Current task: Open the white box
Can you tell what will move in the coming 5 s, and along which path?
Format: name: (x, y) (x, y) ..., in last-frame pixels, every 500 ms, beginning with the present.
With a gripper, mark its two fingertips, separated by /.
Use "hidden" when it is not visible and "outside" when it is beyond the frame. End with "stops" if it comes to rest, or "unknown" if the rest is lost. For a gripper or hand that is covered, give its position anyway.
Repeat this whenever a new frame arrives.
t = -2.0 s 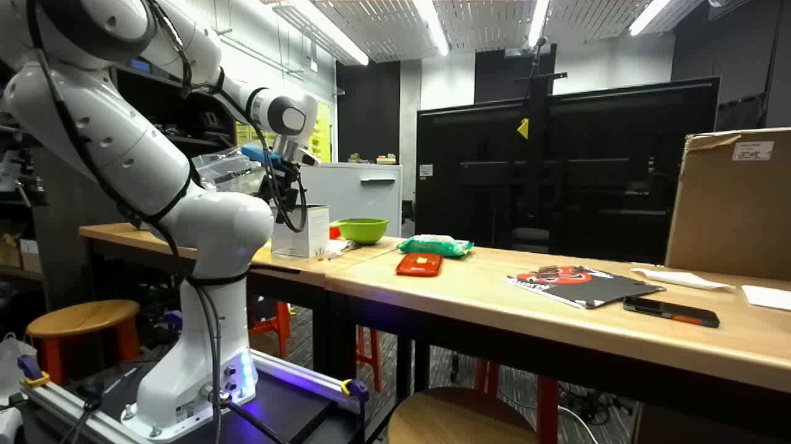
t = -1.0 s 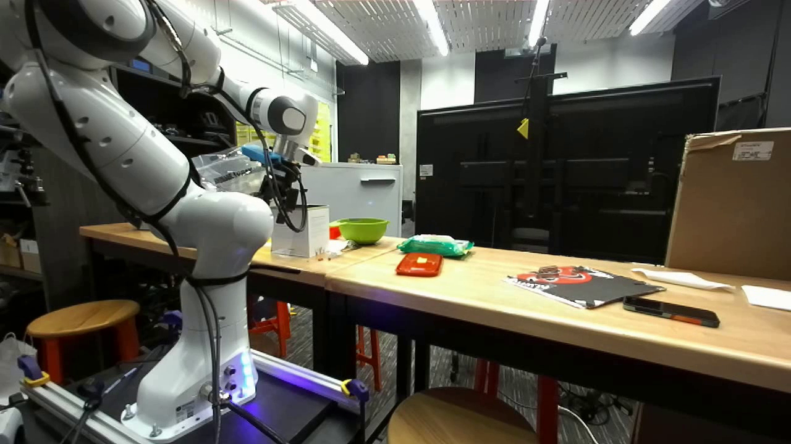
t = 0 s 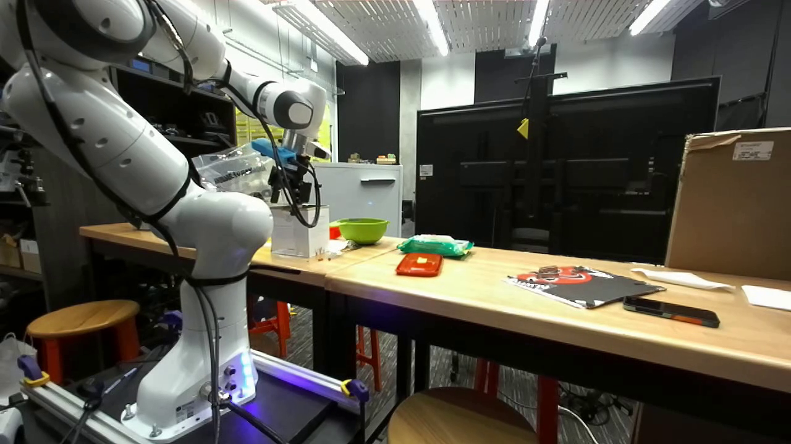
gripper: (293, 215)/(275, 203) (301, 206)/(284, 189) (298, 207)/(285, 186) (296, 210)/(284, 189) (294, 213)/(283, 190) (295, 211)/(286, 185) (291, 214)/(284, 187) (293, 215)/(288, 187) (296, 215)/(292, 188) (298, 213)/(293, 187) (301, 205)/(294, 179)

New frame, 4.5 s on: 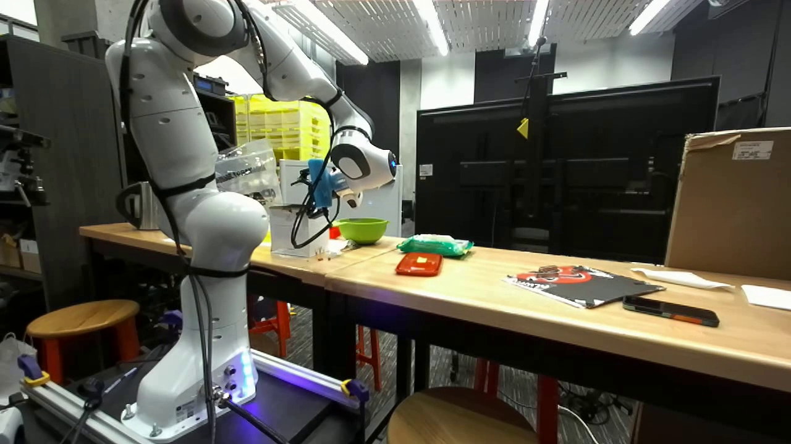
gripper: (298, 213)/(293, 187) (301, 206)/(294, 180) (297, 196)/(289, 171) (292, 184)/(283, 159) (296, 183)/(285, 159) (308, 189)/(294, 170) (307, 187)/(291, 171) (307, 181)/(290, 166) (315, 176)/(297, 165) (315, 175)/(297, 165) (321, 176)/(303, 167)

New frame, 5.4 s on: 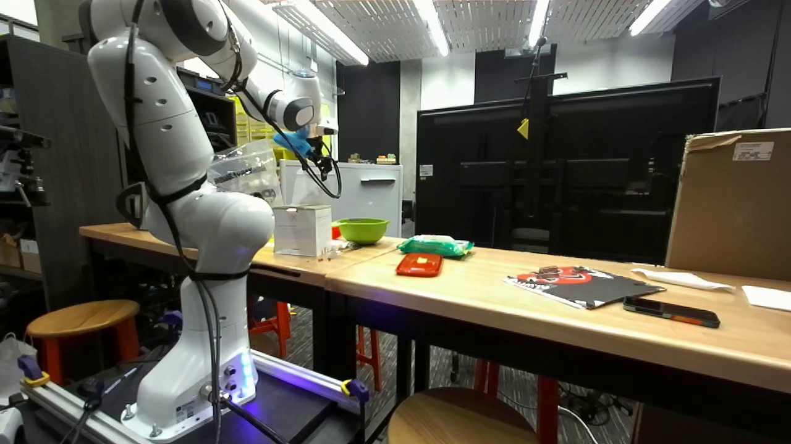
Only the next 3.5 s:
gripper: (323, 180)/(306, 170) (327, 186)/(310, 177) (330, 192)/(314, 183) (333, 191)/(317, 183) (334, 201)/(318, 193) (334, 207)/(319, 199) stops

